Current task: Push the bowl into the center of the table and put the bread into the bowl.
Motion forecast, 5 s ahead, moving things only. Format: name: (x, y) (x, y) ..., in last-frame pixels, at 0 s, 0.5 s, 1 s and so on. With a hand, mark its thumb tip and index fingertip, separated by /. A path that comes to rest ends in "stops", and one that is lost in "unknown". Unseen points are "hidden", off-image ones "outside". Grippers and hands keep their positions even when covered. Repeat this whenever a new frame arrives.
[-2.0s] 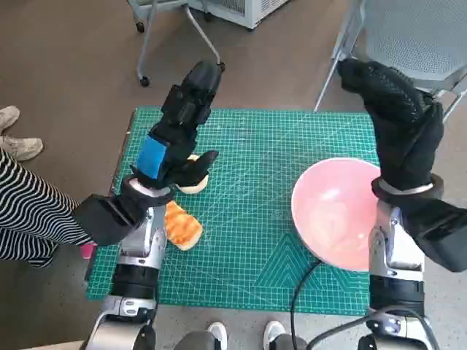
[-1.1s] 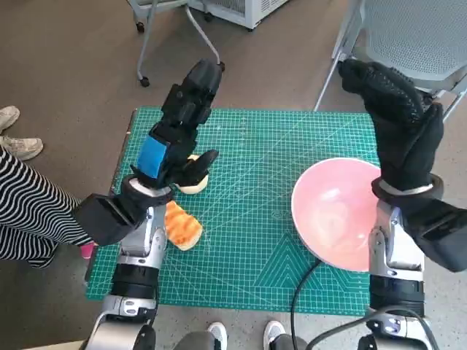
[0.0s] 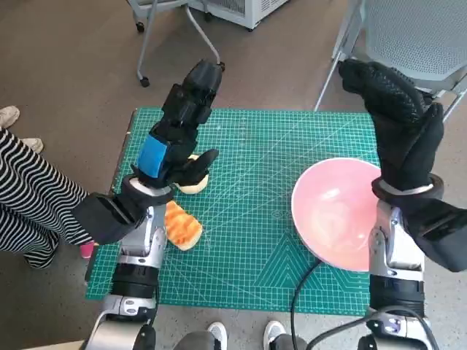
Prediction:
pink bowl: (352, 214) (352, 214) (352, 214) (352, 214) (352, 214) (352, 214) (349, 212) (331, 203) (313, 194) (294, 188) (275, 184)
hand on the left: (216, 152)/(209, 63) (215, 151)/(208, 62) (212, 149)/(205, 61) (211, 148)/(202, 60) (210, 147)/(199, 59) (206, 145)/(195, 58) (205, 146)/(193, 57) (201, 146)/(190, 57) (197, 146)/(186, 57) (195, 147)/(183, 57) (192, 148)/(179, 58)
hand on the right: (438, 106)/(344, 66) (443, 109)/(361, 69) (457, 120)/(414, 77) (466, 136)/(453, 96) (466, 161)/(464, 138) (466, 172)/(449, 156) (456, 176)/(418, 162) (430, 166)/(393, 153) (403, 155)/(368, 144) (383, 142)/(349, 131) (366, 127)/(331, 117)

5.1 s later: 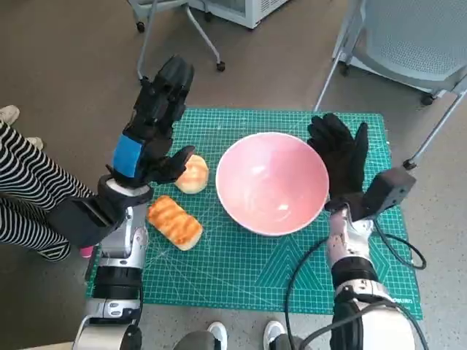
hand on the left: (192, 148)/(179, 58) (192, 147)/(179, 58) (198, 145)/(186, 53) (204, 143)/(195, 47) (211, 140)/(204, 40) (207, 143)/(203, 43) (172, 156)/(182, 56) (139, 198)/(170, 111) (134, 234)/(184, 164) (144, 247)/(198, 189) (156, 252)/(207, 201)
hand on the right: (363, 125)/(329, 115) (360, 118)/(326, 111) (372, 113)/(323, 98) (386, 108)/(321, 84) (400, 103)/(318, 70) (399, 103)/(314, 70) (398, 102)/(314, 70) (405, 101)/(320, 69) (409, 100)/(323, 68) (414, 99)/(327, 67) (416, 99)/(327, 67)

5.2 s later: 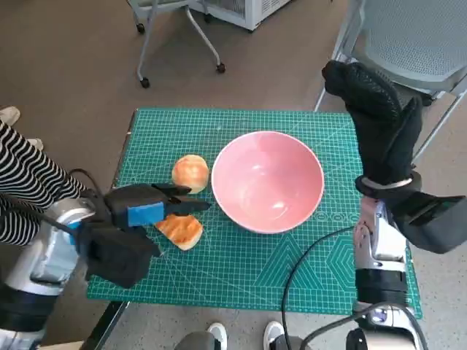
long striped bread: (174, 222) (175, 222) (174, 225) (167, 232) (166, 201) (196, 157) (247, 140) (271, 148) (276, 160) (275, 175) (273, 182)
hand on the left: (160, 253)/(209, 206) (161, 250)/(211, 211) (160, 243)/(206, 221) (154, 245)/(196, 233) (160, 220)/(198, 199) (190, 181)/(232, 152) (236, 164)/(283, 140) (260, 169)/(303, 149) (262, 176)/(305, 150) (245, 175)/(304, 120) (203, 158)/(253, 80)
hand on the right: (416, 99)/(328, 67) (417, 101)/(329, 68) (418, 103)/(330, 70) (417, 107)/(328, 73) (424, 104)/(333, 73) (431, 103)/(338, 71) (437, 106)/(343, 70) (443, 108)/(347, 70) (450, 110)/(351, 70) (455, 111)/(356, 71) (455, 113)/(357, 73)

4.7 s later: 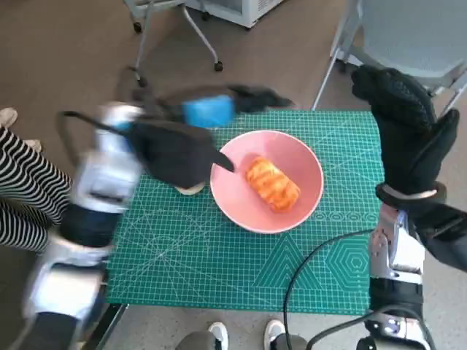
round bread bun: (190, 174) (190, 174) (190, 174) (190, 174) (190, 174) (190, 174) (190, 174) (191, 174) (190, 171) (184, 130) (215, 133)
hand on the left: (233, 168)/(291, 103) (182, 150)/(227, 64) (171, 156)/(210, 73) (180, 173)/(217, 104) (181, 181)/(214, 123) (181, 189)/(212, 143) (182, 195)/(211, 158) (183, 191)/(207, 160) (181, 187)/(206, 156) (175, 147)/(200, 112) (203, 149)/(233, 114)

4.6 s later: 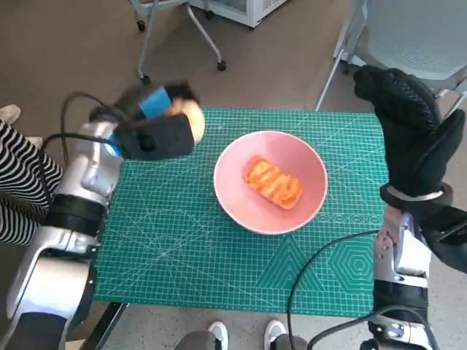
round bread bun: (183, 122) (223, 135) (263, 149) (273, 164) (261, 180) (250, 196) (250, 201) stops
hand on the left: (174, 139)/(198, 104) (210, 151)/(242, 117) (247, 163)/(285, 131) (262, 172)/(302, 135) (264, 178)/(301, 132) (266, 184)/(299, 129) (258, 137)/(287, 51) (240, 122)/(258, 5) (233, 125)/(240, 4) (231, 127)/(231, 7) (223, 128)/(221, 12)
hand on the right: (460, 112)/(358, 72) (461, 112)/(359, 73) (461, 113)/(359, 73) (462, 114)/(362, 72) (464, 114)/(365, 68) (466, 114)/(369, 65) (466, 109)/(373, 56) (466, 100)/(363, 51) (464, 89)/(354, 46) (463, 76)/(353, 36) (458, 68)/(349, 29)

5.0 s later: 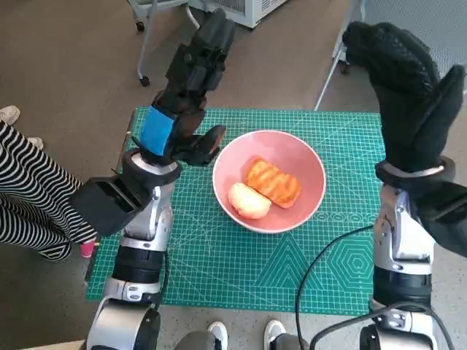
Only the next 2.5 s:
hand on the left: (223, 128)/(221, 12) (218, 131)/(217, 17) (214, 134)/(212, 23) (212, 138)/(210, 29) (212, 141)/(210, 34) (212, 144)/(210, 39)
hand on the right: (458, 68)/(349, 29) (451, 68)/(345, 31) (443, 67)/(342, 32) (439, 69)/(341, 35) (438, 73)/(342, 39) (436, 77)/(343, 42)

